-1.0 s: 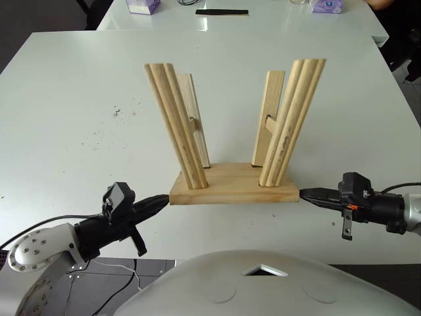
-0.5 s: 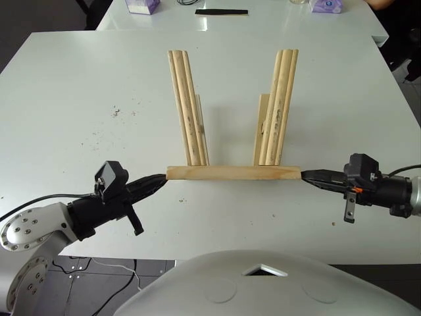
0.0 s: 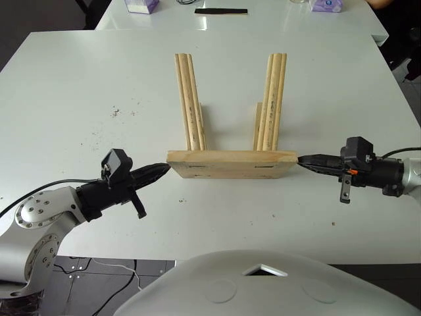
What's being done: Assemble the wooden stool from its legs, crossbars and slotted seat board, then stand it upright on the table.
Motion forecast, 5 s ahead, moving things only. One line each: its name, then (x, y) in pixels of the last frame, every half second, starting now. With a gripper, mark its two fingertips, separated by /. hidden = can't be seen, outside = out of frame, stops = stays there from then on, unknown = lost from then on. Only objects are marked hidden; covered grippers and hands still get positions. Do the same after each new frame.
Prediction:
wooden stool: (232, 125) (232, 125) (232, 125) (232, 125) (232, 125) (231, 123) (232, 113) (228, 74) (222, 61) (217, 68) (220, 74)
left gripper: (170, 167)/(169, 165) (146, 175)/(144, 170) (176, 178)/(168, 161) (189, 182)/(179, 160) (196, 181)/(187, 162) (196, 177)/(192, 170) (192, 161)/(187, 154) (167, 84)/(168, 89) (153, 47)/(157, 59) (150, 40)/(155, 55) (156, 44)/(159, 65)
right gripper: (297, 163)/(298, 158) (315, 164)/(317, 157) (291, 179)/(297, 156) (279, 183)/(286, 152) (269, 182)/(276, 156) (270, 176)/(273, 168) (276, 164)/(278, 157) (282, 116)/(280, 117) (283, 68)/(279, 78) (282, 36)/(277, 53) (285, 43)/(279, 66)

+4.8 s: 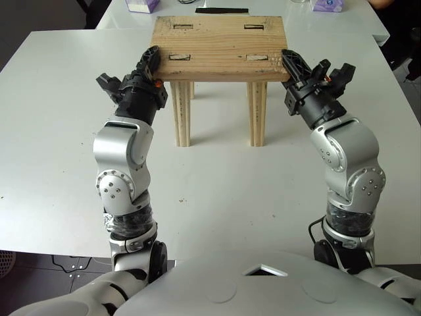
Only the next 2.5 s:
left gripper: (157, 46)/(160, 61) (154, 41)/(158, 70) (116, 28)/(123, 57) (129, 65)/(118, 83) (142, 93)/(117, 102) (157, 90)/(131, 98)
right gripper: (284, 50)/(278, 65) (287, 32)/(280, 66) (310, 18)/(309, 55) (292, 52)/(310, 68) (280, 80)/(313, 80) (290, 82)/(320, 84)

